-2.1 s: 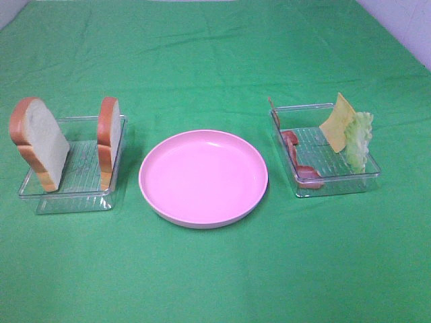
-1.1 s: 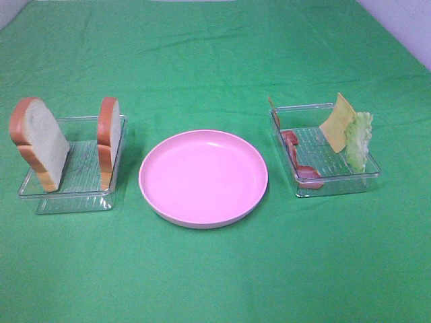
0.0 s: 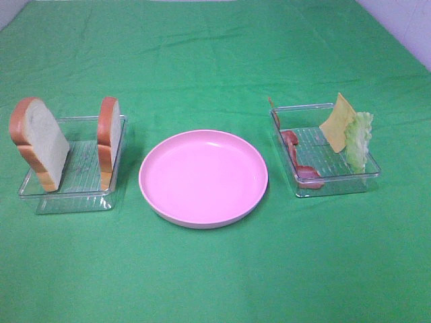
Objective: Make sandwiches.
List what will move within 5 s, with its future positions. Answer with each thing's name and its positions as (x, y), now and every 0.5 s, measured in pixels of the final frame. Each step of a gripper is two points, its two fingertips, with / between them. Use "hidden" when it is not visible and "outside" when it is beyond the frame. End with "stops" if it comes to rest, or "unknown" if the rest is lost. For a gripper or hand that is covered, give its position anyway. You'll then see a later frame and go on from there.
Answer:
white bread slice: (109, 141) (109, 141) (109, 141) (109, 141) (109, 141) (107, 142) (102, 144) (92, 113) (111, 94) (166, 124) (204, 152)
left gripper: outside outside outside outside (65, 116)/(119, 117) (75, 125)/(117, 127) (87, 127)/(106, 132) (73, 95)/(91, 100) (82, 78)/(102, 79) (133, 113)/(151, 109) (176, 144)/(191, 139)

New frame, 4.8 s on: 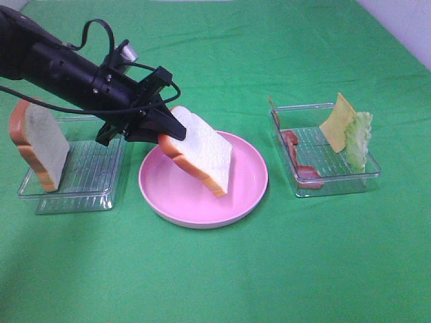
white bread slice: (197, 150) (214, 155) (209, 164) (203, 173) (201, 176) stops
left gripper: (169, 142)/(185, 137) (187, 148)/(202, 142) (173, 141)/(198, 133) (156, 134)/(192, 124) (112, 98)/(160, 92) outside outside outside outside outside outside

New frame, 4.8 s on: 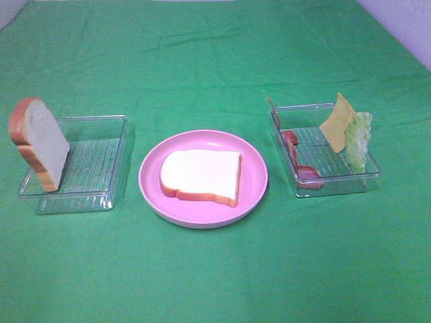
green lettuce leaf: (358, 141) (358, 141) (359, 141) (361, 142) (363, 143) (360, 133) (347, 101) (299, 78) (193, 112) (188, 144) (188, 169)
right gripper: outside outside (390, 107)/(428, 113) (380, 119)/(406, 124) (371, 131)/(384, 134) (360, 127)/(365, 130) (347, 90)/(352, 95) (300, 63)/(305, 69) (193, 98)/(198, 104) (190, 129)/(194, 135) (192, 152)/(196, 156)

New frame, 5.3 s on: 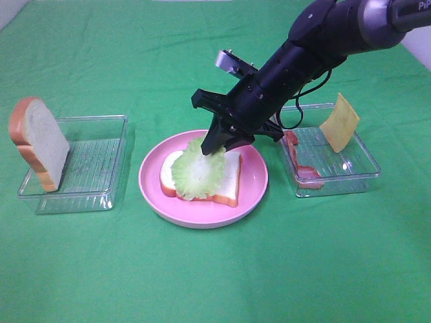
green lettuce leaf: (199, 170) (206, 175) stops
bacon strip: (301, 168) (301, 168) (301, 168) (301, 168) (301, 167) (303, 165) (304, 164) (304, 152) (272, 119) (216, 112) (180, 121)
right gripper: (203, 151)/(207, 155) (192, 136)/(228, 144) (219, 138)/(259, 142) (249, 142)/(290, 140) (276, 146)/(316, 139) (284, 148)/(311, 143) (292, 150)/(306, 148) (299, 141)/(303, 141) (271, 104)/(276, 106) (213, 94)/(218, 99) (176, 103)/(180, 109)

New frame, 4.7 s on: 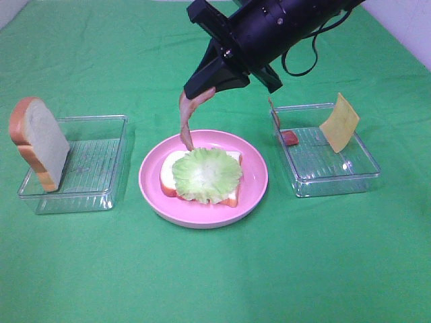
bacon strip: (190, 112) (171, 130) (152, 147) (176, 163) (191, 169) (193, 172) stops
right gripper: (185, 94)/(190, 99) (168, 112)/(172, 117) (151, 130)/(154, 135) (185, 147)/(188, 152) (189, 152)/(224, 157) (207, 138)/(249, 143) (259, 92)/(301, 94) (271, 75)/(310, 79) (257, 96)/(292, 100) (263, 112)/(280, 114) (271, 116)/(278, 117)

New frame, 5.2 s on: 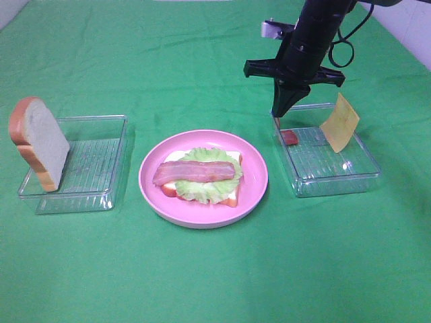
bacon strip: (282, 127) (265, 81) (226, 94) (191, 127) (163, 157) (182, 165) (195, 170) stops
right gripper: (274, 116)/(278, 117) (269, 66)/(274, 67) (233, 80)/(238, 83) (207, 120)/(212, 123) (186, 156)/(194, 158) (200, 159)/(227, 156) (228, 145)/(272, 139) (291, 96)/(337, 93) (326, 93)/(369, 95) (332, 101)/(371, 105) (327, 104)/(362, 108)

